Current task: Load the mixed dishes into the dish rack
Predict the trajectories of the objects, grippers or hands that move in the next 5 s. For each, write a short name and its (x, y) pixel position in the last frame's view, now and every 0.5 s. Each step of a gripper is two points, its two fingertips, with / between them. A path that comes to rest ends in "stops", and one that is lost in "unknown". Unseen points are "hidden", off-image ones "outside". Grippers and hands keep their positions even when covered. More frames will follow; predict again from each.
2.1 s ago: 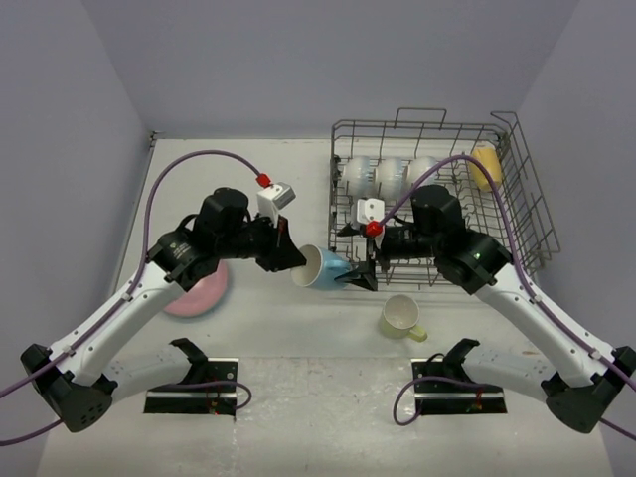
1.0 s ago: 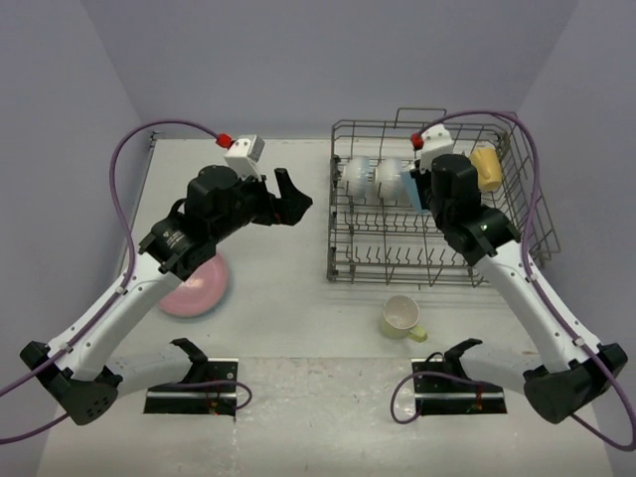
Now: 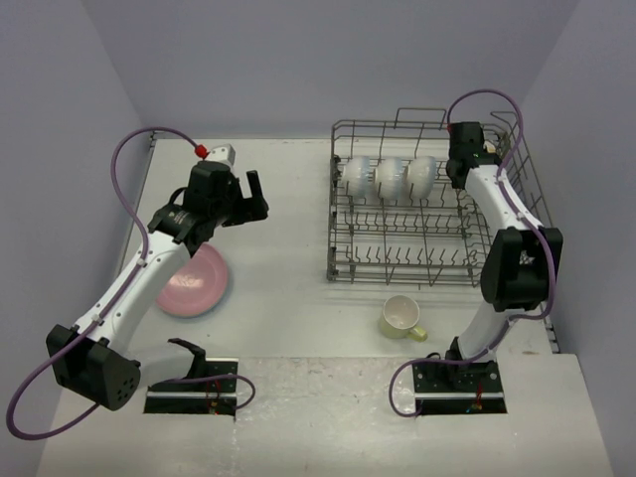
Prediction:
light green mug: (401, 318) (401, 318) (401, 318) (401, 318) (401, 318) (401, 318) (398, 319) (389, 318) (368, 252) (343, 194) (328, 173)
robot's left gripper: (231, 212)/(267, 206) (233, 212)/(269, 208) (247, 219)/(280, 218) (289, 235)/(320, 244) (354, 273)/(386, 294) (370, 299)/(399, 317) (378, 302)/(388, 308) (382, 308)/(384, 309) (365, 250)/(367, 251) (319, 179)/(321, 179) (310, 170)/(311, 169)
robot's right gripper: (492, 186)/(495, 185) (491, 198)/(495, 197) (481, 196)/(501, 190) (460, 179)/(501, 179) (455, 191)/(498, 200) (468, 193)/(511, 207) (473, 193)/(516, 208) (473, 194)/(517, 208) (413, 213)/(450, 194) (378, 233)/(402, 197) (342, 195)/(364, 163)

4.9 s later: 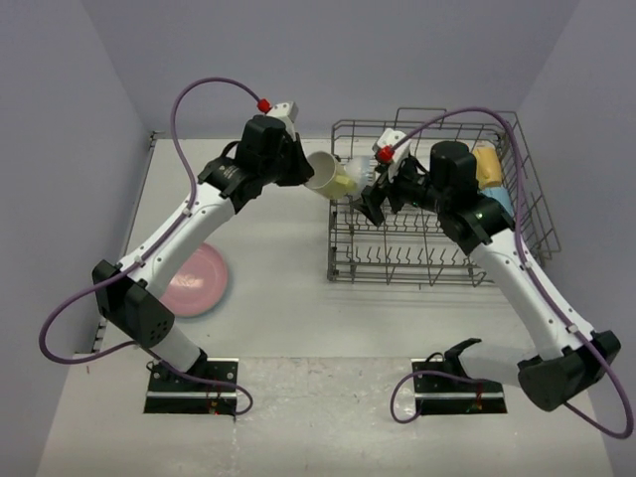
light green mug: (329, 176) (326, 167) (363, 165) (455, 188) (494, 228) (502, 247) (504, 252) stops
robot's left gripper: (311, 171)/(313, 171) (309, 165)/(310, 165) (301, 159)/(332, 155) (266, 156)/(298, 150) (213, 145)/(246, 135) (192, 146)/(225, 135) (186, 153)/(219, 140) (178, 209)/(210, 190) (146, 246)/(178, 221) (140, 298)/(161, 267) (164, 312)/(184, 282)
robot's right gripper: (351, 203)/(374, 170) (338, 176)/(341, 171) (369, 163)/(373, 160) (462, 168)/(467, 167) (498, 219)/(503, 219) (498, 238)/(503, 237) (504, 242)/(510, 241) (492, 234)/(525, 231) (485, 215)/(527, 213) (454, 187)/(497, 185) (452, 182)/(496, 180)

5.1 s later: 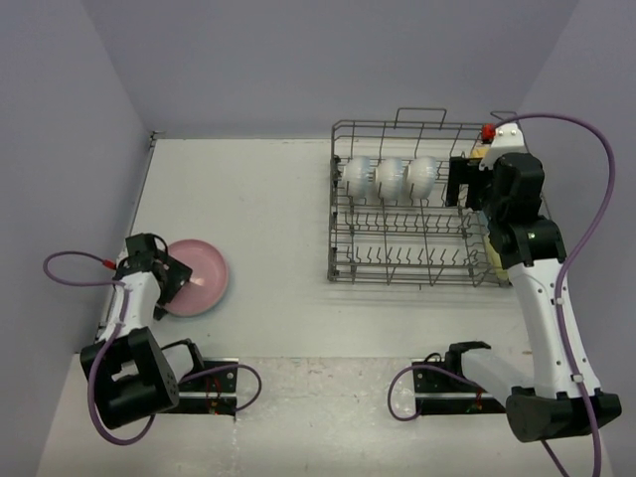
pink plate: (189, 277) (214, 258) (227, 246) (228, 245) (228, 245) (229, 244) (229, 243) (227, 241) (228, 239) (231, 235) (231, 230)
robot's left gripper: (166, 310)/(186, 281) (197, 292)/(222, 270) (193, 269)/(222, 249) (181, 263)/(203, 247) (190, 264)/(200, 257) (196, 263)/(196, 263) (195, 257)/(195, 257) (197, 254)/(197, 254) (198, 254)/(198, 254) (200, 252)/(200, 252) (195, 244)/(202, 238)
robot's right gripper: (452, 182)/(496, 180) (449, 185)/(493, 182) (406, 196)/(446, 185) (374, 196)/(410, 181) (370, 197)/(405, 183) (372, 197)/(409, 184) (330, 226)/(359, 201) (256, 271)/(268, 237) (241, 289)/(247, 254) (236, 282)/(241, 249) (236, 260)/(236, 257)

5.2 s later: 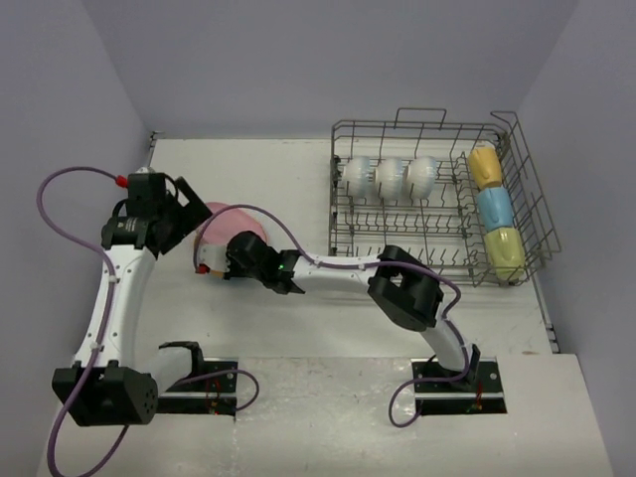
pink plate: (231, 229) (246, 166) (370, 165) (359, 204) (364, 206) (366, 210) (368, 214) (366, 201) (365, 219) (363, 222) (360, 224)
robot's left gripper: (181, 237)/(210, 213) (158, 210)/(190, 185) (169, 249)/(200, 227) (174, 252)/(204, 231) (175, 252)/(205, 231) (176, 255)/(206, 234) (177, 258)/(207, 237) (177, 258)/(207, 237) (178, 260)/(208, 239) stops
robot's right gripper: (237, 256)/(238, 253) (255, 203)/(257, 201) (367, 184)/(369, 183) (357, 219)/(359, 219) (364, 213)/(366, 213) (363, 215)/(364, 216) (363, 217)/(364, 218) (360, 204)/(362, 204) (358, 219)/(360, 220) (353, 223)/(363, 225) (350, 222)/(376, 223)

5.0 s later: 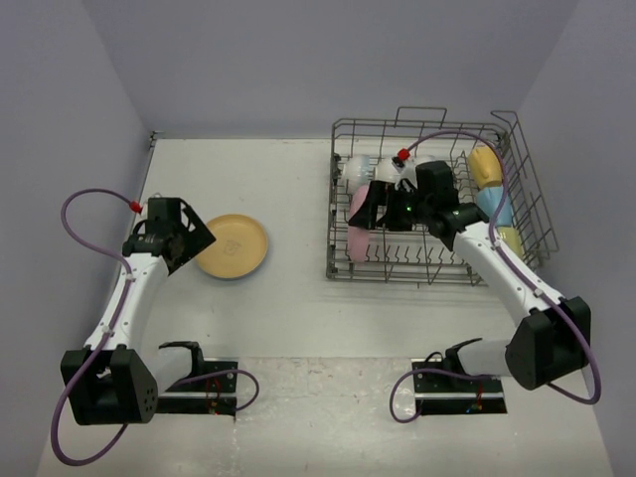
yellow-orange plate: (231, 245) (231, 245) (231, 245) (231, 245) (230, 246) (230, 246) (229, 240) (224, 222) (231, 226) (234, 231) (239, 216)
robot's left gripper: (179, 263)/(209, 241) (181, 267)/(210, 246) (179, 270)/(208, 248) (185, 273)/(205, 256) (195, 270)/(202, 263) (199, 266)/(201, 265) (198, 258)/(198, 257) (192, 239)/(192, 239) (199, 241)/(200, 241) (202, 246)/(202, 246) (191, 248)/(210, 236)
robot's right gripper: (350, 222)/(376, 223) (364, 209)/(392, 206) (377, 203)/(407, 196) (386, 204)/(419, 201) (391, 206)/(426, 204) (391, 207)/(426, 206) (390, 209)/(425, 206) (344, 242)/(370, 210) (272, 277)/(270, 238) (251, 273)/(245, 242) (244, 254)/(243, 250)

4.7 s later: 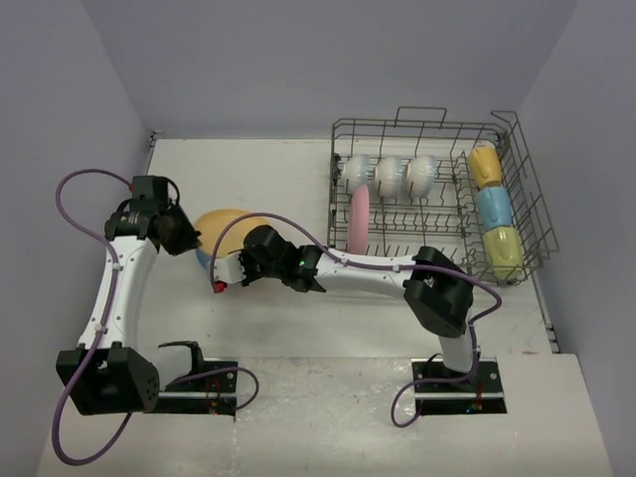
yellow-orange plate: (233, 235) (244, 200) (301, 183) (401, 185) (405, 207) (402, 216) (401, 224) stops
robot's left gripper: (200, 244)/(200, 244) (178, 227)/(210, 207) (171, 219)/(203, 200) (184, 239)/(213, 219) (190, 253)/(219, 233) (190, 255)/(219, 235) (192, 257)/(220, 237) (190, 265)/(219, 245) (190, 276)/(217, 255) (196, 274)/(211, 263) (204, 261)/(204, 261)
robot's right gripper: (246, 256)/(244, 251) (242, 246)/(243, 241) (329, 142)/(333, 139) (409, 185)/(412, 185) (402, 208)/(405, 209) (400, 215)/(403, 216) (400, 221)/(402, 222) (396, 220)/(418, 224) (408, 219)/(436, 221) (419, 213)/(451, 213) (375, 237)/(403, 216)

